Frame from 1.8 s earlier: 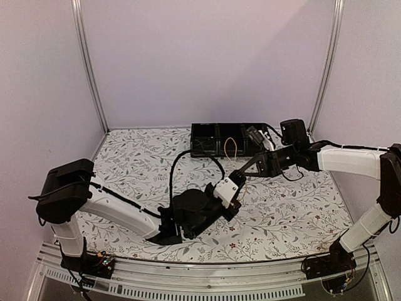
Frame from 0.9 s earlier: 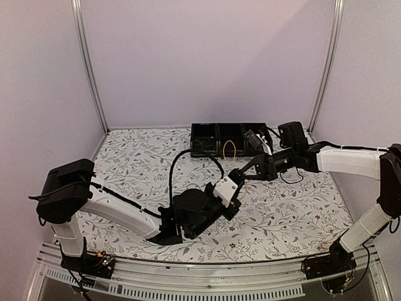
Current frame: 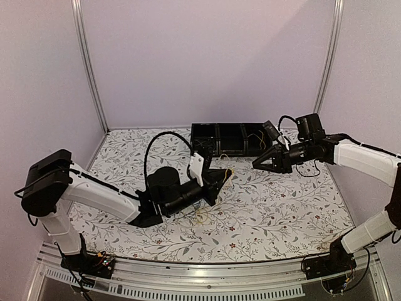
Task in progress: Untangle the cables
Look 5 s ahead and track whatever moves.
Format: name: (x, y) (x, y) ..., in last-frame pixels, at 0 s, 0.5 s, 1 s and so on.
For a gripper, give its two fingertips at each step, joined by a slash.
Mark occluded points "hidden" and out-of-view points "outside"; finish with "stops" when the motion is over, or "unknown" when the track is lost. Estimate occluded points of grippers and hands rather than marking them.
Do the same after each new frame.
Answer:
yellow cable: (226, 174) (229, 187) (229, 187) (229, 187) (229, 187) (229, 188) (226, 184) (225, 182) (225, 180) (227, 170) (229, 168)
thin pale yellow cable: (229, 186) (243, 188) (243, 188) (242, 189) (241, 190) (242, 191) (241, 191) (241, 191) (240, 191) (241, 192) (243, 194)
robot's left gripper: (229, 171)/(229, 171) (237, 177)/(237, 177) (238, 179)/(238, 179) (237, 177)/(237, 177) (238, 180)/(238, 180) (238, 181)/(238, 181) (204, 164)/(209, 167) (232, 184)/(233, 184) (232, 180)/(234, 181) (233, 176)/(234, 177) (234, 175)/(236, 176)
robot's right gripper: (253, 167)/(253, 165) (243, 187)/(241, 182) (243, 186)/(241, 181) (247, 183)/(245, 178) (244, 185)/(243, 182) (243, 185)/(243, 185) (241, 182)/(241, 182) (239, 179)/(239, 179) stops

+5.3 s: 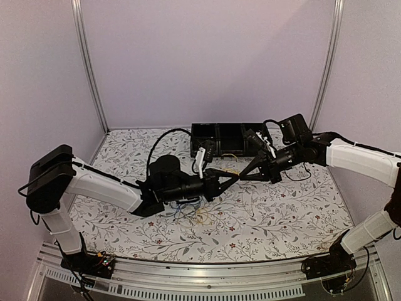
yellow cable: (230, 167) (217, 164) (222, 161) (225, 161) (226, 163) (226, 166) stops
thin pale yellow cable: (244, 196) (236, 196) (233, 195) (231, 195) (232, 195) (232, 195) stops
robot's left gripper: (237, 176)/(237, 176) (221, 172)/(221, 173) (227, 170)/(227, 170) (230, 171)/(230, 171) (230, 174)/(230, 174) (231, 175)/(231, 175) (230, 176)/(231, 177) (225, 171)/(228, 172) (212, 189)/(220, 193) (221, 175)/(227, 180) (227, 173)/(230, 175)
robot's right gripper: (239, 178)/(239, 178) (239, 177)/(239, 177) (235, 178)/(233, 173) (233, 182)/(231, 176) (235, 177)/(235, 171) (233, 176)/(233, 173) stops

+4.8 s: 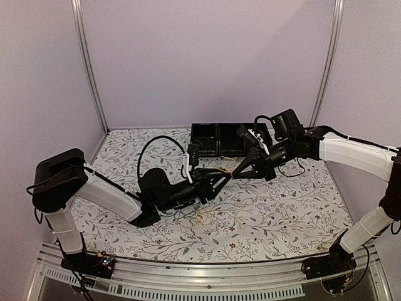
yellow cable: (224, 168) (225, 166) (226, 164) (219, 163) (207, 167) (216, 167) (217, 167) (216, 168) (209, 161) (212, 154) (226, 162)
thin pale yellow cable: (234, 197) (234, 197) (235, 196) (231, 198) (223, 201) (228, 201) (228, 201) (229, 201) (226, 200) (221, 202) (245, 193)
robot's left gripper: (225, 171)/(230, 175) (229, 171)/(230, 172) (231, 170)/(231, 170) (215, 170)/(215, 170) (210, 176)/(210, 176) (220, 176)/(220, 176) (220, 176)/(220, 176) (218, 175)/(223, 176) (209, 167)/(213, 167) (195, 167)/(199, 166) (177, 174)/(187, 175)
robot's right gripper: (234, 176)/(234, 176) (233, 175)/(233, 175) (235, 177)/(235, 177) (240, 178)/(240, 178) (233, 178)/(232, 173) (224, 182)/(224, 176) (221, 180)/(222, 176) (224, 178)/(224, 178) (225, 178)/(225, 178) (239, 148)/(239, 148) (241, 148)/(241, 148)

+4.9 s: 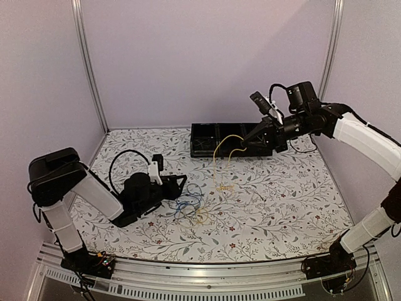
yellow cable: (227, 162) (223, 163) (225, 151) (236, 120) (243, 109) (244, 125) (247, 129) (250, 133) (254, 120) (255, 121) (256, 133)
thin pale yellow cable: (246, 194) (233, 191) (224, 190) (220, 190) stops
robot's left gripper: (177, 177)/(187, 177) (198, 157)/(213, 164) (213, 159)/(224, 162) (185, 171)/(194, 171) (179, 154)/(192, 155) (173, 121)/(188, 124) (162, 126)/(175, 129) (157, 125)/(169, 126) stops
robot's right gripper: (242, 144)/(242, 144) (238, 152)/(238, 152) (238, 156)/(238, 156) (288, 73)/(288, 73) (259, 102)/(259, 102) (264, 115)/(264, 115) (263, 118)/(263, 118) (263, 131)/(263, 131) (266, 102)/(266, 102) (267, 104)/(267, 104) (265, 127)/(265, 127)

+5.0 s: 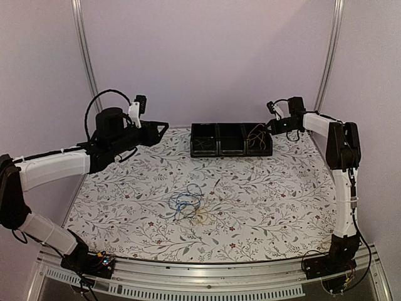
thin pale yellow cable: (217, 190) (217, 190) (217, 190) (217, 190) (217, 190) (217, 190) (217, 191) (222, 157) (232, 105) (250, 99) (256, 98)
robot's left gripper: (156, 125)/(167, 125) (157, 125)/(168, 126) (162, 133)/(173, 134) (175, 153)/(185, 154) (179, 160)/(190, 162) (190, 181)/(201, 183) (182, 187)/(192, 188) (186, 194)/(194, 195) (189, 194)/(198, 194) (192, 186)/(200, 187) (190, 190)/(200, 192)
robot's right gripper: (264, 129)/(264, 129) (259, 133)/(264, 132) (262, 126)/(270, 122) (229, 195)/(232, 183) (227, 205)/(228, 195) (231, 204)/(231, 189) (225, 205)/(225, 192) (225, 157)/(225, 157) (253, 84)/(253, 84) (265, 74)/(265, 74) (265, 60)/(265, 59)

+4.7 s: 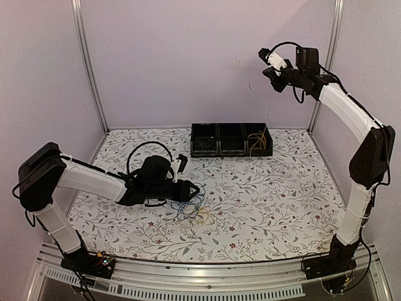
yellow cable: (256, 140) (256, 140) (256, 140) (256, 140) (256, 140) (256, 140) (258, 140) (261, 140) (264, 140) stops
thin pale yellow cable: (256, 97) (255, 99) (254, 106) (254, 128) (254, 130) (253, 132) (253, 136) (259, 135) (263, 136) (264, 138) (264, 140)
black three-compartment bin: (231, 140) (231, 140) (231, 140) (231, 140) (231, 140) (231, 140) (232, 140) (236, 140) (239, 140) stops
robot's left gripper: (190, 189)/(199, 191) (191, 191)/(200, 193) (190, 196)/(200, 198) (189, 197)/(198, 199) (193, 192)/(203, 195) (207, 164)/(217, 169) (192, 166)/(202, 169) stops
robot's right gripper: (264, 72)/(264, 72) (267, 55)/(267, 55) (261, 83)/(261, 83) (261, 118)/(261, 118) (266, 128)/(266, 128) (264, 130)/(264, 130) (266, 134)/(266, 134) (274, 133)/(274, 133) (284, 133)/(284, 133) (290, 135)/(290, 135) (275, 135)/(275, 135)

